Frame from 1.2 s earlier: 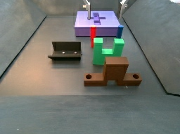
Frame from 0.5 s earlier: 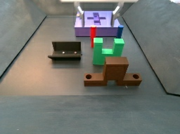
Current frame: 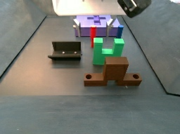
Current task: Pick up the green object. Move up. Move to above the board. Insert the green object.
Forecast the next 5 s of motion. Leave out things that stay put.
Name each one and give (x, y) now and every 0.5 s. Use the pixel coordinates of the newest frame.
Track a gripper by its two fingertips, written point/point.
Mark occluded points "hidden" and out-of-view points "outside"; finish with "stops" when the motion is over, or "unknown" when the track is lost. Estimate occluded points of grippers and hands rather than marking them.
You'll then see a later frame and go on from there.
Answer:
green U-shaped block: (108, 52) (108, 52) (107, 52) (107, 51) (106, 50) (106, 50) (108, 46) (111, 32) (116, 1) hidden hidden
gripper: (80, 35)/(105, 35) (87, 42)/(110, 42) (83, 47)/(106, 47) (91, 48)/(101, 48) (90, 47)/(100, 47) (90, 47)/(100, 47) (92, 46)/(102, 47) (91, 30)/(102, 31) outside outside outside

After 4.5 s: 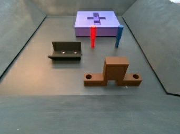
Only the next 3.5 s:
green U-shaped block: hidden hidden hidden hidden (93, 3) (95, 6) (97, 9) (97, 13)
gripper: outside outside outside outside outside (84, 2)/(91, 2) (86, 5)/(93, 5) (87, 9)/(93, 9)

